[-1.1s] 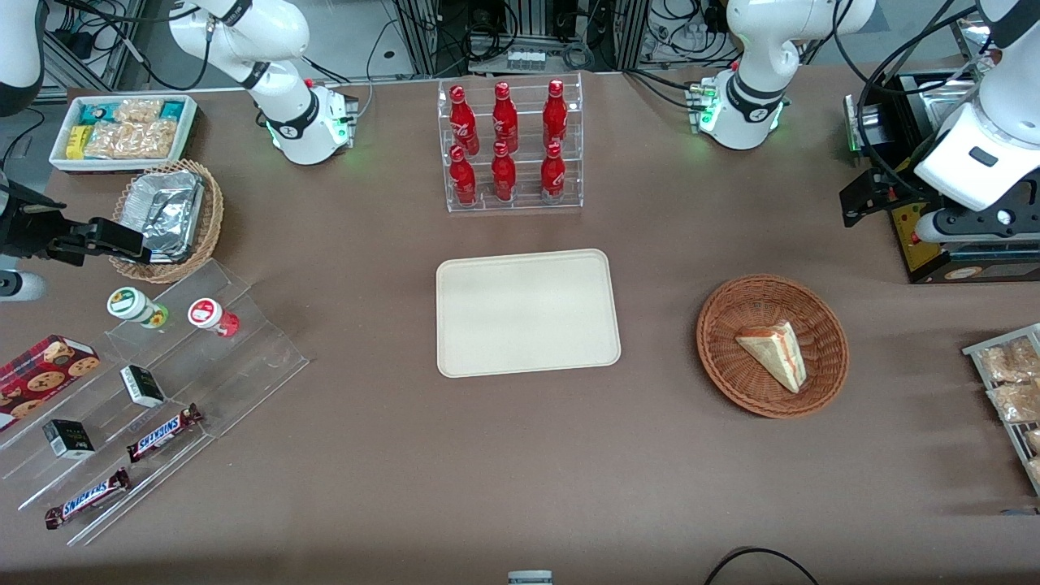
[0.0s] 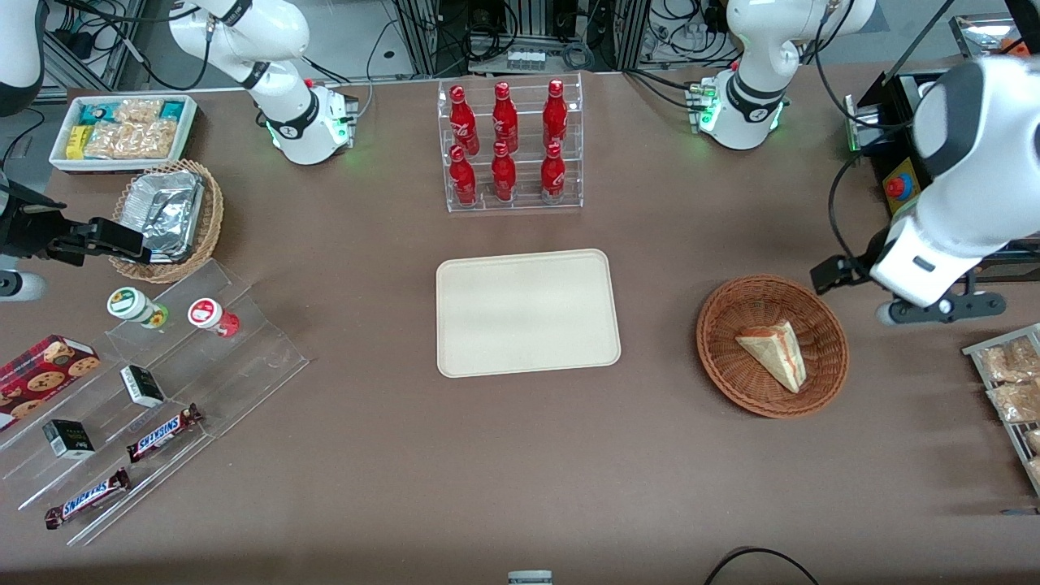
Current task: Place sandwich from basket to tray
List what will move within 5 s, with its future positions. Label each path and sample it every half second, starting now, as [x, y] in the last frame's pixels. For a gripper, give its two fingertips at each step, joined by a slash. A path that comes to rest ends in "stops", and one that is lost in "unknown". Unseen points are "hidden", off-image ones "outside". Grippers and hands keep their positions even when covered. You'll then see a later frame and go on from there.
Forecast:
triangular sandwich: [775, 353] [775, 353] [775, 353] [775, 353] [775, 353] [738, 345] [681, 328] [603, 314] [531, 305] [516, 302] [517, 301]
gripper: [820, 290]/[879, 284] [796, 325]/[840, 306] [774, 337]/[810, 314] [766, 346]/[801, 323] [766, 347]/[786, 333] [776, 340]/[783, 336] [708, 305]/[717, 302] [585, 283]/[593, 282] [519, 284]/[526, 283] [513, 282]/[520, 282] [503, 284]/[532, 282]

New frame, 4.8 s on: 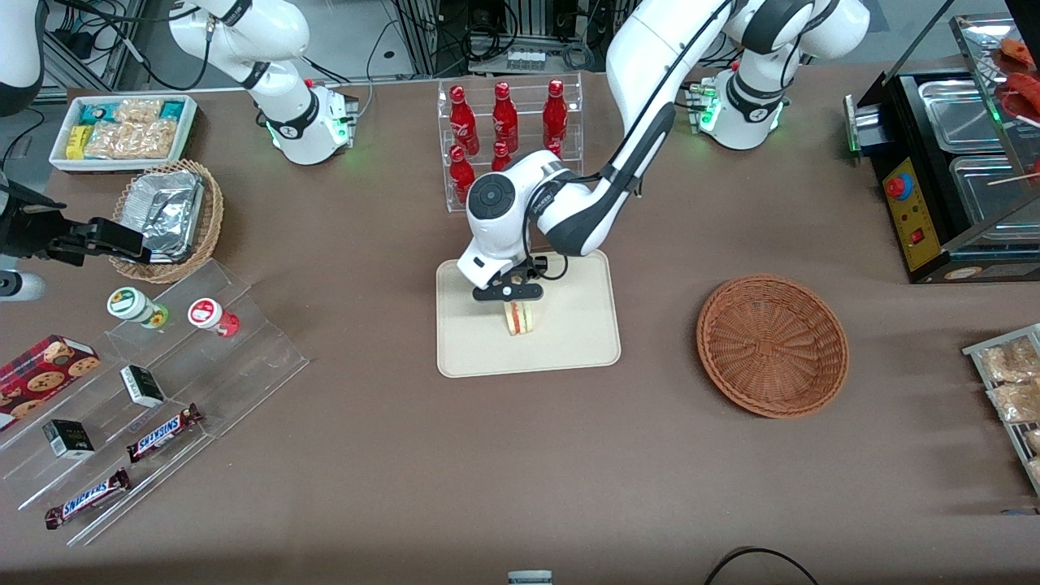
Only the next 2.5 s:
gripper: [507, 283]/[525, 282] [519, 278]/[566, 271] [629, 253]/[687, 239] [750, 228]/[814, 221] [818, 229]/[884, 226] [841, 233]/[908, 231]

